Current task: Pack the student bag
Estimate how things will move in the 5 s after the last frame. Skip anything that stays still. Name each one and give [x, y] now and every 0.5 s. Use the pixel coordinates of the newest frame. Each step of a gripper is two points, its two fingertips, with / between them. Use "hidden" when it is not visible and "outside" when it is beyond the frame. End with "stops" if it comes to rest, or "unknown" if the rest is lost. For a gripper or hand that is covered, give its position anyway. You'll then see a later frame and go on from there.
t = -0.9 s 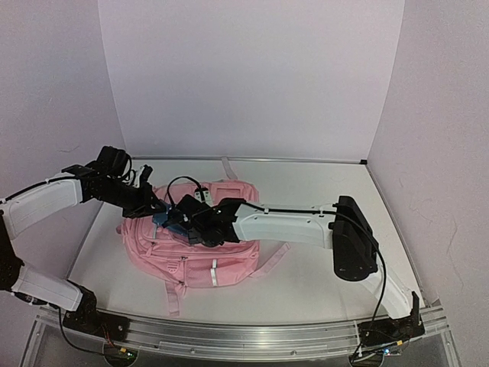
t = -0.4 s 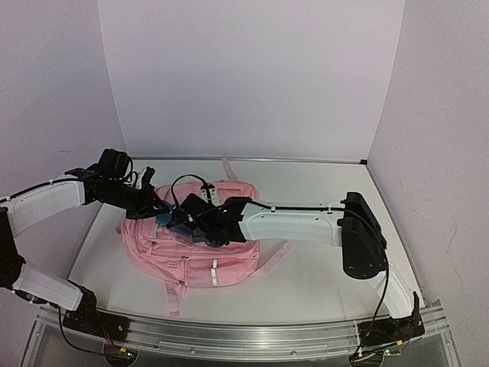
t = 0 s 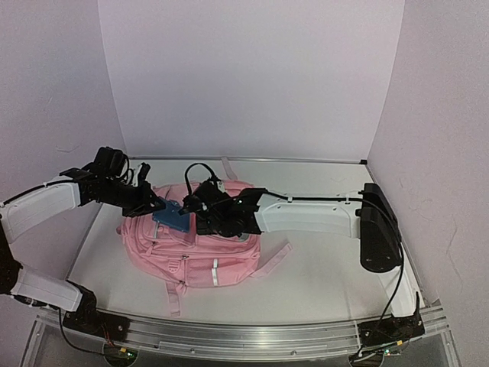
blue wallet: [171, 216] [181, 220] [186, 223] [195, 225] [200, 226] [201, 227] hidden hidden hidden hidden hidden
left gripper: [166, 204]/[164, 208] [176, 209]/[173, 213] [181, 213]/[179, 216] [191, 217]/[189, 220] [197, 218]/[195, 222] [201, 218]/[198, 222] [205, 222]/[201, 226] [208, 225]/[205, 230] [208, 219]/[206, 224] [197, 211]/[195, 215] [180, 207]/[178, 211]
right gripper: [196, 229]/[197, 234] [204, 228]/[205, 233] [204, 228]/[205, 233] [204, 228]/[205, 233] [204, 228]/[205, 233] [205, 227]/[206, 232] [205, 227]/[206, 233] [205, 227]/[206, 233] [206, 219]/[208, 225] [206, 216]/[209, 222] [208, 221]/[210, 229]

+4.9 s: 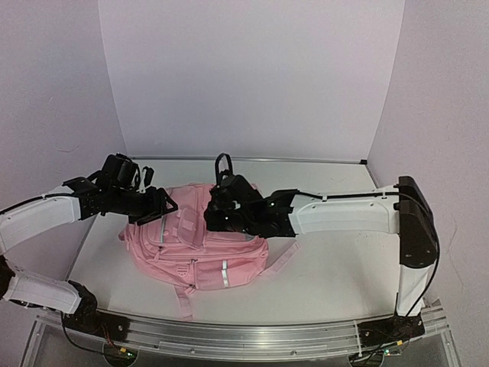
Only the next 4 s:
left gripper: [178, 206]/[176, 209] [186, 213]/[184, 216] [195, 218]/[193, 222] [208, 225]/[206, 229] [219, 225]/[217, 229] [223, 224]/[221, 229] [230, 222]/[228, 226] [207, 192]/[205, 197] [138, 178]/[133, 187]
right gripper: [206, 222]/[208, 229] [217, 217]/[220, 225] [249, 202]/[250, 212] [265, 202]/[265, 211] [269, 206]/[269, 214] [270, 208]/[270, 216] [274, 202]/[274, 212] [286, 189]/[286, 201] [352, 174]/[351, 185]

